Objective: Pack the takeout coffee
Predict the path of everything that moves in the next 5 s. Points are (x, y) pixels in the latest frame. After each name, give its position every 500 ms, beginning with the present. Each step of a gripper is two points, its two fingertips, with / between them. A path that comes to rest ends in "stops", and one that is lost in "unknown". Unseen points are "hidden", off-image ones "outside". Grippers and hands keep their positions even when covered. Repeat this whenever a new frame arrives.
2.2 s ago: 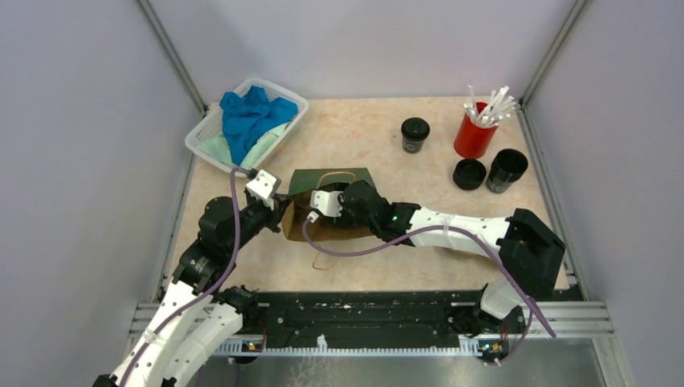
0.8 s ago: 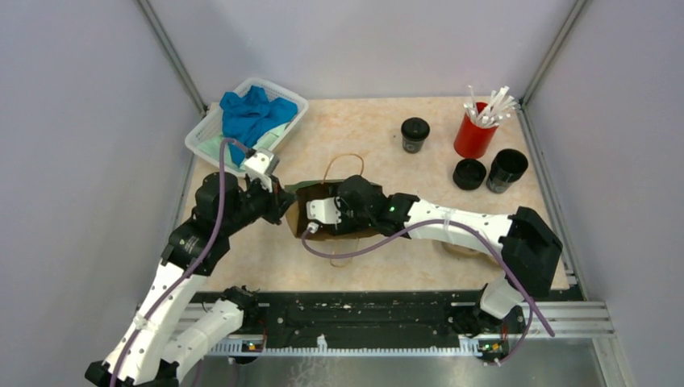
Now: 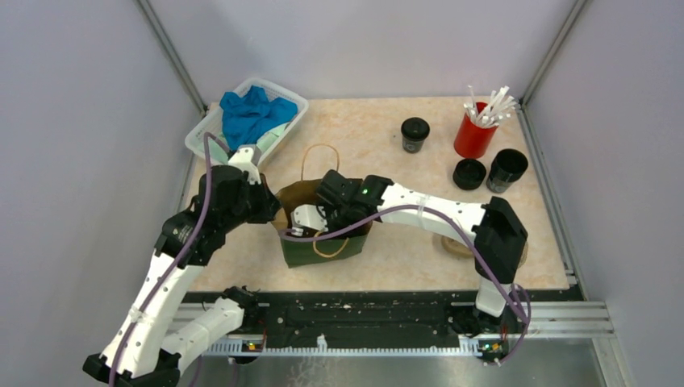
robot's left gripper: (281, 203)/(281, 203) (277, 203)/(277, 203) (276, 203)/(276, 203) (278, 195)/(278, 195) (280, 189)/(280, 189) (281, 194)/(281, 194) (280, 199)/(280, 199) (282, 199)/(282, 199) (290, 199)/(290, 199) (290, 211)/(297, 209) (273, 202)/(296, 197)
robot's right gripper: (341, 245)/(336, 222) (338, 248)/(334, 226) (335, 250)/(332, 227) (332, 247)/(332, 215) (338, 240)/(340, 215) (334, 232)/(334, 225) (330, 231)/(333, 211) (316, 218)/(334, 184) (371, 210)/(408, 201) (368, 184)/(388, 180) (366, 172)/(367, 172)

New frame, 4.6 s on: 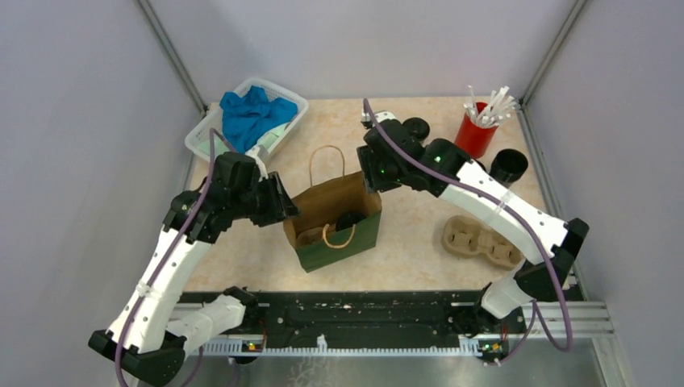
green paper bag: (335, 221) (334, 217) (333, 214) (340, 211) (345, 209) (345, 208) (348, 209) (349, 211) (350, 209) stops
black lidded coffee cup: (349, 223) hidden hidden (349, 205) (351, 205) (352, 205) (351, 206) (344, 207) (341, 207) stops
brown cardboard cup carrier: (331, 233) (333, 229) (333, 226) (343, 222) (348, 219) stops
robot's left gripper: (289, 216)/(300, 212) (272, 192)/(291, 190) (289, 199)/(313, 199) (309, 215)/(328, 211) (308, 211)/(330, 206) (284, 244)/(300, 238) (306, 253)/(320, 247) (320, 262)/(332, 254) (338, 268)/(352, 259) (332, 271)/(348, 260) (316, 267)/(336, 258)
robot's right gripper: (366, 182)/(381, 178) (363, 167)/(364, 166) (340, 157)/(341, 156) (328, 156)/(335, 141) (341, 137)/(370, 122) (401, 166)/(433, 167) (383, 202)/(410, 205) (364, 206)/(388, 208) (343, 193)/(367, 193) (348, 189)/(374, 187) (383, 132)/(414, 129)

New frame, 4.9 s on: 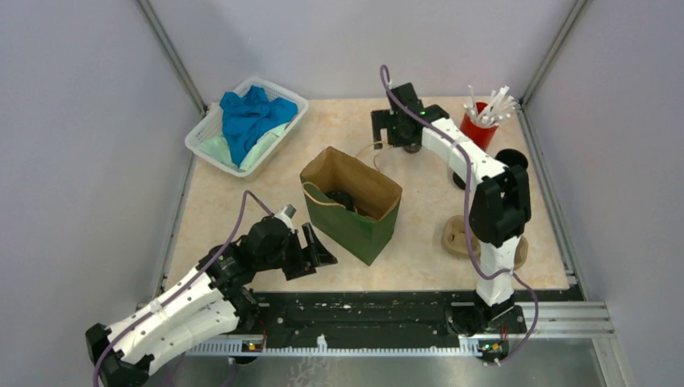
black lidded coffee cup with lettering: (415, 135) (415, 135) (415, 135) (415, 135) (415, 137) (415, 142) (413, 148) (423, 164) (425, 171) (411, 170) (394, 166)
robot's left gripper: (316, 269)/(336, 260) (315, 245)/(337, 247) (309, 242)/(333, 247) (307, 240)/(332, 245) (307, 240)/(332, 245) (306, 235)/(331, 240) (282, 214)/(310, 218) (283, 137)/(319, 133) (312, 141)/(335, 144) (320, 150)/(331, 153) (326, 151)/(327, 151)
robot's right gripper: (378, 146)/(408, 143) (395, 112)/(424, 110) (401, 118)/(427, 119) (402, 125)/(427, 126) (405, 129)/(429, 130) (407, 129)/(429, 131) (404, 133)/(425, 133) (419, 154)/(442, 154) (428, 167)/(450, 163) (434, 168)/(455, 161) (435, 158)/(455, 148)

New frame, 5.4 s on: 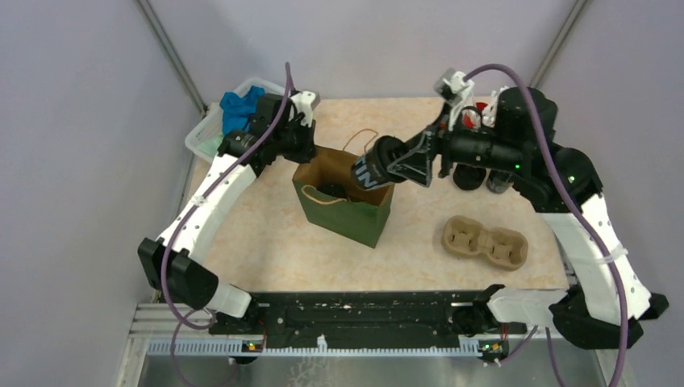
green paper bag: (343, 197) (336, 197) (329, 197) (327, 198) (329, 200) (331, 202) (335, 208) (337, 210) (338, 207) (339, 204) (338, 211)
black lidded coffee cup with lettering: (378, 164) (359, 179) (339, 195) hidden hidden hidden hidden hidden hidden hidden hidden
robot's left gripper: (315, 153)/(315, 153) (302, 159)/(302, 159) (297, 161)/(297, 161) (291, 159)/(291, 159) (289, 171)/(289, 171) (288, 180)/(288, 180) (296, 196)/(296, 196) (298, 197)/(298, 197) (305, 165)/(305, 165) (304, 176)/(304, 176) (303, 194)/(303, 194)
robot's right gripper: (389, 164)/(403, 145) (345, 193)/(353, 165) (340, 207)/(342, 176) (336, 211)/(338, 182) (341, 210)/(341, 183) (340, 211)/(339, 185) (351, 224)/(350, 199) (348, 219)/(348, 195) (354, 204)/(355, 180) (355, 202)/(358, 178) (353, 226)/(356, 202)

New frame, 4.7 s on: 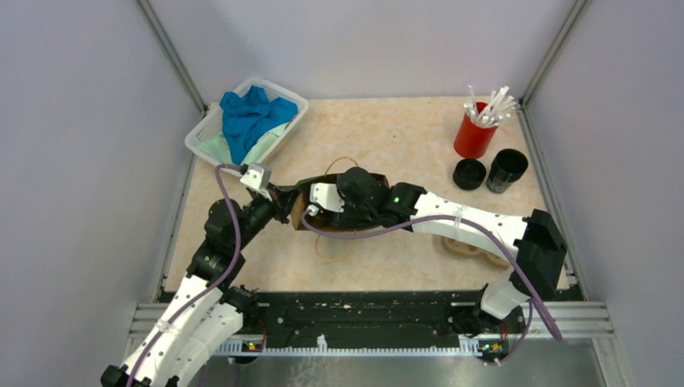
robot's left gripper: (301, 187)/(301, 187) (305, 202)/(305, 202) (309, 206)/(309, 206) (311, 208)/(311, 208) (313, 208)/(313, 208) (314, 207)/(314, 207) (313, 205)/(313, 205) (312, 206)/(312, 206) (310, 204)/(310, 204) (309, 196)/(309, 196) (304, 192)/(304, 192)
robot's right gripper: (355, 210)/(358, 186) (356, 231)/(360, 208) (361, 224)/(364, 200) (360, 211)/(366, 188) (359, 207)/(365, 185) (356, 209)/(360, 187) (353, 206)/(353, 183) (355, 208)/(356, 186) (354, 206)/(356, 183) (353, 217)/(355, 193) (353, 230)/(353, 207)

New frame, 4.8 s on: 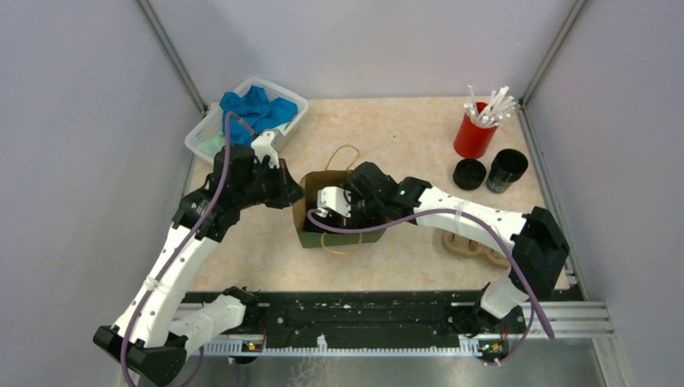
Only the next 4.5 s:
white wrapped straw: (487, 111) (487, 111) (487, 111) hidden hidden hidden hidden hidden hidden (361, 166)
robot's left gripper: (305, 192)/(305, 192) (304, 193)/(304, 193) (306, 193)/(306, 193) (303, 193)/(306, 193) (288, 180)/(311, 181) (282, 177)/(307, 181) (281, 174)/(306, 177) (279, 174)/(304, 175) (278, 169)/(302, 168) (277, 175)/(299, 174)
robot's right gripper: (355, 228)/(355, 205) (352, 234)/(353, 204) (345, 220)/(351, 186) (352, 166)/(376, 131) (449, 89)/(483, 91) (450, 87)/(474, 87) (471, 87)/(474, 87) (488, 49)/(488, 49) (506, 15)/(507, 15) (375, 128)/(375, 127)

